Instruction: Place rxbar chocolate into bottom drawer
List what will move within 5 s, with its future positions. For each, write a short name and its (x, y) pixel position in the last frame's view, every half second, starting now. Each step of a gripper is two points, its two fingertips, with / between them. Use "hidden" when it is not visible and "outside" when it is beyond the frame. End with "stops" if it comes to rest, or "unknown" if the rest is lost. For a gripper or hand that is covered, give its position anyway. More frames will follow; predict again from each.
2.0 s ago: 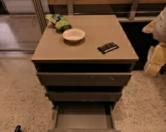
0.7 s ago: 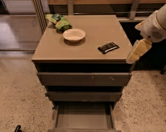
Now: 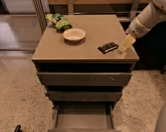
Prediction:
robot gripper with yellow fingers: (120, 52)/(126, 32) (115, 55)/(121, 37) (115, 56)/(121, 38) (113, 56)/(119, 38) (109, 55)/(115, 38) (105, 54)/(110, 39) (105, 52)/(108, 43) (105, 51)/(107, 46) (105, 51)/(107, 45) (104, 50)/(106, 45) (103, 50)/(106, 43)

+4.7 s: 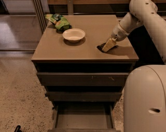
black rxbar chocolate bar: (107, 47) (107, 46) (107, 46) (106, 44) (106, 42) (108, 43) (108, 48) (108, 52) (109, 60) (110, 66) (110, 67)
robot gripper with yellow fingers: (103, 50)/(106, 45) (104, 50)/(106, 42) (104, 50)/(106, 41) (102, 48)/(104, 38) (103, 46)/(105, 36) (105, 47)/(106, 36) (106, 52)/(107, 40) (108, 52)/(108, 44) (110, 55)/(110, 51) (112, 61)/(113, 57) (111, 64)/(111, 59)

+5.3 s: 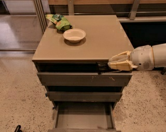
black rxbar chocolate bar: (109, 68) (108, 69) (107, 69) (106, 74) (106, 84) (107, 95) (107, 98) (105, 102) (103, 109) (102, 116) (100, 120)
robot gripper with yellow fingers: (109, 64)/(109, 60) (108, 66)/(108, 61) (106, 67)/(107, 62) (106, 71)/(106, 67) (105, 82)/(106, 79) (105, 93)/(107, 90) (106, 97)/(107, 94) (104, 100)/(106, 97) (102, 107)/(104, 105) (101, 114)/(103, 112) (100, 118)/(101, 116)

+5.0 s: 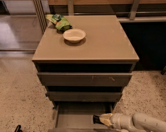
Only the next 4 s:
black rxbar chocolate bar: (100, 120) (99, 120) (97, 121) (98, 120) (98, 119) (98, 119) (98, 118) (98, 120) (96, 125)
robot gripper with yellow fingers: (100, 118)/(101, 116) (98, 118)/(99, 116) (95, 119)/(96, 117) (96, 118)/(97, 116) (96, 117)/(97, 115) (96, 117)/(97, 115) (96, 116)/(97, 114) (94, 118)/(100, 113) (91, 122)/(106, 110)

